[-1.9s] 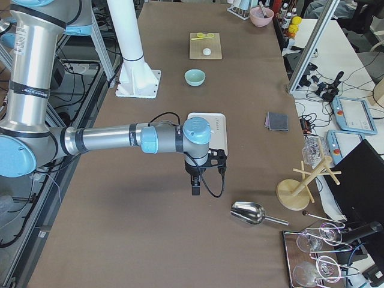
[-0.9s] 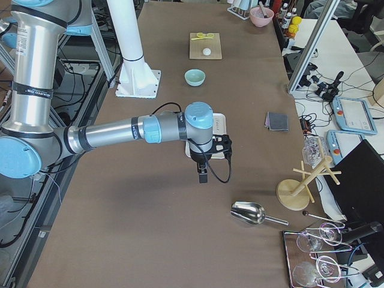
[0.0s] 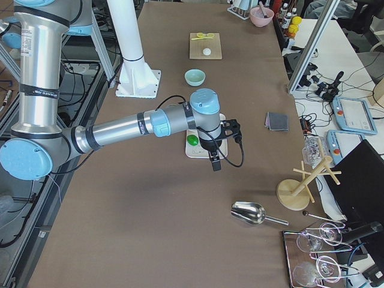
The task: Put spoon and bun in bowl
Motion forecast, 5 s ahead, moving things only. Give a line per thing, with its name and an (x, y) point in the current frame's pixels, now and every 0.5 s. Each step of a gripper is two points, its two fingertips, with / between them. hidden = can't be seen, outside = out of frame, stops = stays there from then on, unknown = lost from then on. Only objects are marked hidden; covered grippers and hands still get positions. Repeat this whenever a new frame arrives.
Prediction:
white round bun: (206, 52) (206, 52) (206, 52) (206, 52) (206, 52) (206, 52) (206, 52) (207, 52) (203, 59) (196, 67) (193, 71)
robot's left gripper: outside/(230, 4) (235, 14)/(229, 18) (228, 32)/(224, 36) (215, 43)/(209, 47) (210, 48)/(204, 53) (208, 48)/(203, 53) (208, 49)/(203, 53) (207, 52)/(206, 53) (210, 57)/(209, 58) (199, 68)/(197, 69) (193, 71)/(189, 73)
robot's right gripper: (211, 151)/(216, 170) (217, 137)/(220, 154) (217, 126)/(215, 141) (214, 122)/(212, 136) stops

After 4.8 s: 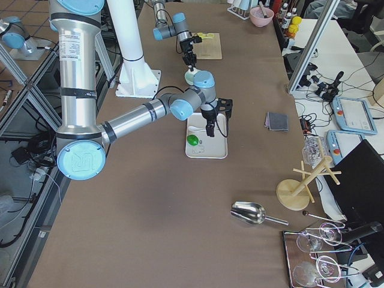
white round bun: (193, 71) hidden hidden hidden hidden hidden hidden hidden hidden (193, 80) (193, 80)
white soup spoon: (199, 130) (199, 130) (199, 130) (199, 130) (199, 130) (199, 130) (199, 130) (200, 127) (202, 115) (205, 91) (203, 82)
robot's left gripper: (193, 72)/(191, 72) (195, 69)/(189, 71) (208, 59)/(202, 61) (223, 40)/(216, 44) (223, 36)/(217, 40) stops
robot's right gripper: (214, 121)/(212, 136) (216, 119)/(214, 133) (215, 115)/(213, 128) (208, 117)/(206, 129) (206, 124)/(205, 131) (205, 125)/(204, 132) (204, 128)/(203, 133) (204, 129)/(203, 131) (207, 118)/(207, 120) (211, 94)/(209, 96) (207, 77)/(205, 78)

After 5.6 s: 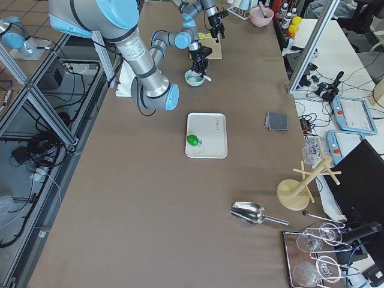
robot's left gripper: (223, 39)/(217, 43) (223, 40)/(217, 44) (223, 40)/(217, 44) (223, 34)/(218, 39) (229, 10)/(224, 14) outside outside/(211, 0) stops
robot's right gripper: (204, 76)/(202, 77) (202, 75)/(200, 76) (206, 65)/(199, 72) (216, 75)/(211, 84) (223, 107)/(223, 119) (218, 142)/(222, 158) (203, 176)/(205, 196) (197, 187)/(197, 208) (197, 187)/(197, 208) stops

